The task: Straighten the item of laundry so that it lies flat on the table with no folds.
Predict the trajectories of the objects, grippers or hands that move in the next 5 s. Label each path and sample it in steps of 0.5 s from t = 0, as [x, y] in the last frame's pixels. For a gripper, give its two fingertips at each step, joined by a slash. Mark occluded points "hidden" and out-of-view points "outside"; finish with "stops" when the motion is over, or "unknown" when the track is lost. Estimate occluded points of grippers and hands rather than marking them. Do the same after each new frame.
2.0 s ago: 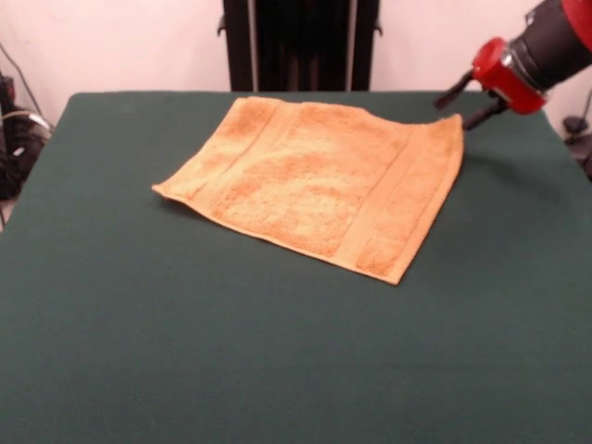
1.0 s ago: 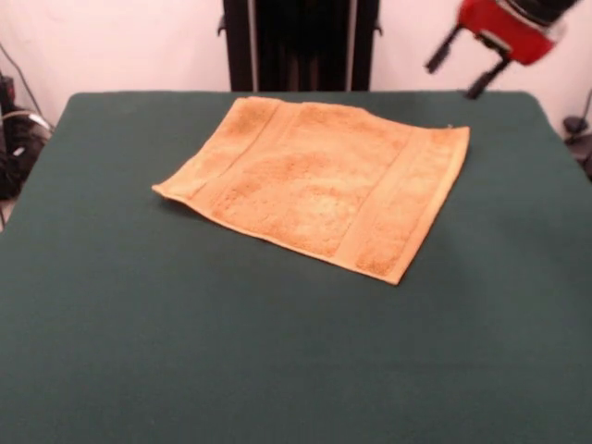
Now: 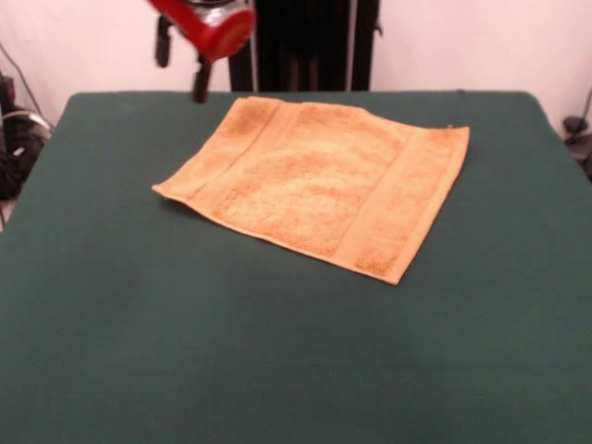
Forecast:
gripper: [191, 103]/[165, 77] [198, 120]/[171, 97] [239, 134]/[210, 114] [222, 140]/[195, 126] [109, 147]/[98, 143] [159, 177]/[146, 178] [293, 188]/[268, 192] [383, 210]/[352, 212] [396, 222]/[365, 223] [403, 231]/[373, 232] [417, 240]/[388, 240]

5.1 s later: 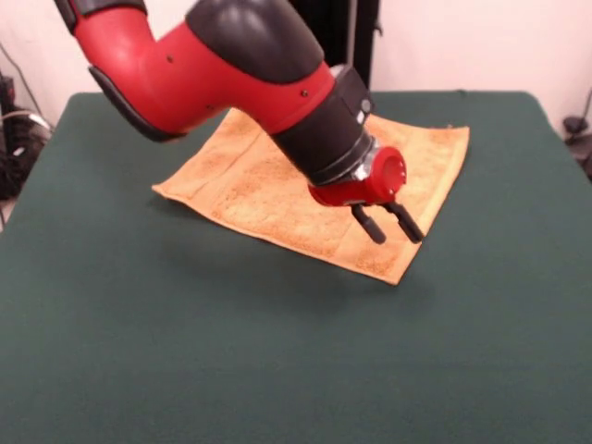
orange towel: [324, 180] [324, 181] [324, 183] [325, 186] [325, 190] [326, 192] [330, 208] [334, 224] [336, 232] stops
gripper: [418, 242]/[390, 243] [419, 255]/[391, 254] [422, 258]/[392, 258] [420, 260]/[390, 261] [417, 266]/[388, 269] [416, 268]/[389, 272] [422, 287]/[395, 293] [430, 316]/[402, 323] [428, 324]/[396, 331] [355, 299]/[325, 305] [272, 247]/[241, 252]

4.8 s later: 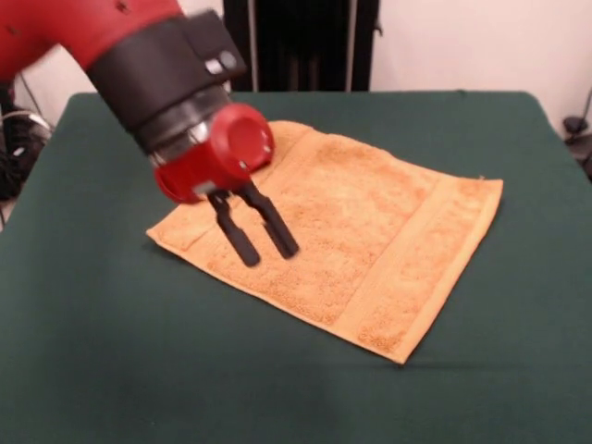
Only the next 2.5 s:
gripper: [293, 259]/[264, 265] [258, 274]/[224, 272] [275, 277]/[240, 269] [253, 213]/[220, 203] [237, 144]/[203, 133] [291, 137]/[258, 128]

